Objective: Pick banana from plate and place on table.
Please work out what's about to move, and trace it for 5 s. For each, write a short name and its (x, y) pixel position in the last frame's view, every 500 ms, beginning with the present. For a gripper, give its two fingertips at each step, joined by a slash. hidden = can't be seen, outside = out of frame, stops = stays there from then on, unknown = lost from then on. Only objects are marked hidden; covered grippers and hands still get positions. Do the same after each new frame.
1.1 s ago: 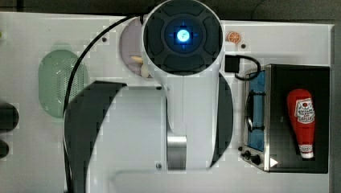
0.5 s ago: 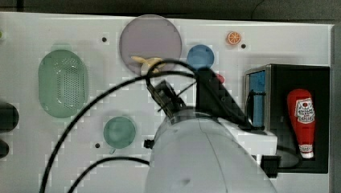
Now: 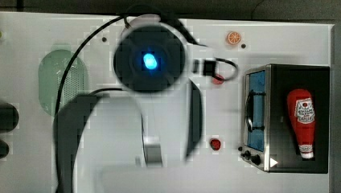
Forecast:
yellow peeled toy banana: hidden (148, 65) hidden hidden hidden hidden hidden hidden hidden hidden (177, 116)
gripper: (173, 78)/(150, 50) (165, 84)/(151, 65) (163, 83)/(153, 63) (160, 72)/(153, 52) (152, 75)/(147, 61) (153, 75)/(150, 68) (153, 73)/(151, 65) (160, 47)/(155, 35) (182, 83)/(177, 69) (191, 121)/(187, 110) (184, 130)/(180, 119)

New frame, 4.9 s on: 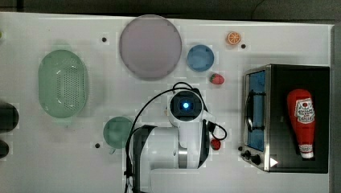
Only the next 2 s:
gripper: (184, 127)/(181, 117) (183, 130)/(175, 109) (183, 116)/(172, 92) (188, 95)/(170, 64) (196, 101)/(173, 68)

